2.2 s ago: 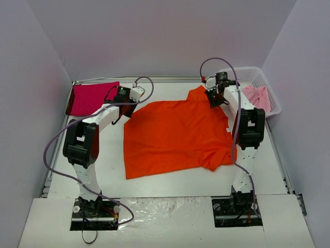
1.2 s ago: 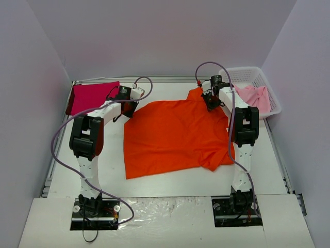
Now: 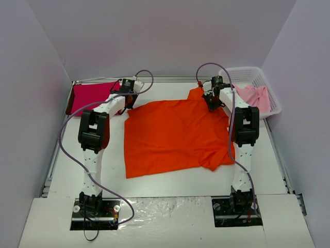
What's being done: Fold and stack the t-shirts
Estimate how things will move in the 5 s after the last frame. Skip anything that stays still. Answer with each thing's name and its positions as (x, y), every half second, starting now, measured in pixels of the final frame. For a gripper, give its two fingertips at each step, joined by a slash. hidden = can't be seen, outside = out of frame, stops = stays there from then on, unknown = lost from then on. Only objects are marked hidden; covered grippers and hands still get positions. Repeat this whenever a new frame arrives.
orange t-shirt: (178, 133) (178, 132) (178, 132) (178, 131) (177, 129) (176, 125) (174, 122) stops
robot's left gripper: (128, 106)/(128, 106) (130, 109)/(130, 109) (132, 112)/(132, 112) (130, 106)/(130, 106) (126, 103)/(126, 103) (124, 98)/(124, 98) (124, 96)/(124, 96) (122, 77)/(127, 80) (116, 122)/(119, 125) (120, 151)/(122, 155) (125, 156)/(127, 161)
robot's right gripper: (210, 111)/(210, 111) (210, 111)/(210, 111) (211, 111)/(211, 111) (211, 111)/(211, 111) (210, 108)/(210, 108) (206, 102)/(206, 102) (202, 101)/(202, 101) (197, 92)/(201, 89) (215, 127)/(220, 123) (223, 138)/(228, 133) (223, 139)/(228, 135)

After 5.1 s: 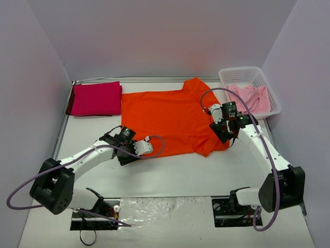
robot's left gripper: (125, 156)/(127, 161) (124, 156)/(124, 157) (117, 145)/(117, 145) stops
robot's right gripper: (223, 139)/(228, 135) (225, 139)/(230, 135) (225, 139)/(228, 135) (218, 144)/(220, 139) (213, 141)/(214, 135) (212, 146)/(213, 140) (208, 149)/(209, 143) (206, 148)/(206, 148) (207, 144)/(207, 140) (210, 149)/(210, 143) (209, 150)/(208, 144)

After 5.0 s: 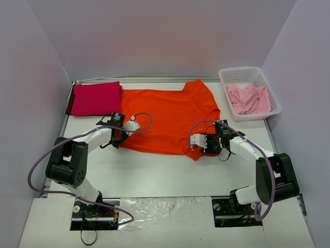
robot's right gripper: (209, 150)/(208, 144) (207, 146)/(207, 144) (207, 143)/(207, 142) (208, 143)/(208, 143) (209, 144)/(209, 140) (207, 148)/(208, 141) (206, 147)/(207, 142) (206, 143)/(206, 143) (207, 141)/(207, 141) stops

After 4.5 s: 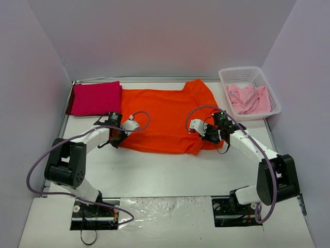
robot's right gripper: (208, 139)/(208, 139) (209, 141)/(209, 141) (209, 142)/(209, 142) (210, 145)/(212, 140) (212, 140)/(213, 135) (209, 143)/(210, 137) (206, 147)/(208, 140) (204, 149)/(206, 141) (203, 143)/(204, 136) (203, 140)/(203, 140) (205, 139)/(205, 139)

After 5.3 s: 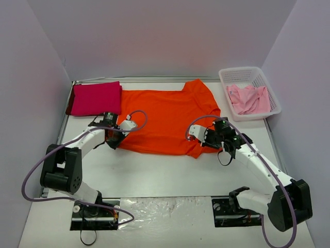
robot's left gripper: (117, 147)/(117, 147) (117, 148)/(117, 148) (116, 149)/(116, 149) (116, 149)/(116, 149) (116, 149)/(116, 149) (116, 149)/(116, 149) (116, 149)/(116, 149) (117, 149)/(117, 149) (117, 150)/(117, 150) (117, 142)/(117, 142) (115, 138)/(115, 139)
robot's right gripper: (207, 141)/(208, 140) (207, 148)/(209, 140) (205, 148)/(206, 140) (202, 141)/(203, 134) (201, 143)/(202, 135) (200, 142)/(201, 137) (201, 140)/(201, 140) (207, 139)/(207, 139) (212, 148)/(212, 148) (211, 143)/(211, 143) (211, 132)/(211, 132)

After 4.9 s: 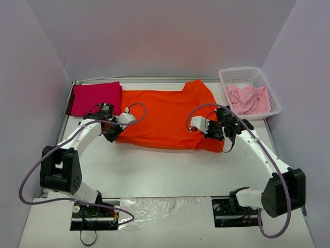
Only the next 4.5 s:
robot's left gripper: (115, 140)/(115, 140) (115, 134)/(115, 134) (117, 132)/(117, 132) (117, 132)/(117, 132) (116, 129)/(118, 132) (113, 126)/(116, 128) (106, 118)/(110, 121) (107, 126)/(110, 129) (114, 138)/(116, 141) (114, 135)/(115, 138)
robot's right gripper: (211, 134)/(211, 134) (208, 127)/(208, 127) (206, 124)/(206, 124) (205, 121)/(205, 121) (204, 120)/(204, 120) (204, 119)/(204, 119) (204, 121)/(206, 113) (204, 106)/(211, 96) (212, 131)/(219, 126) (211, 134)/(219, 129)

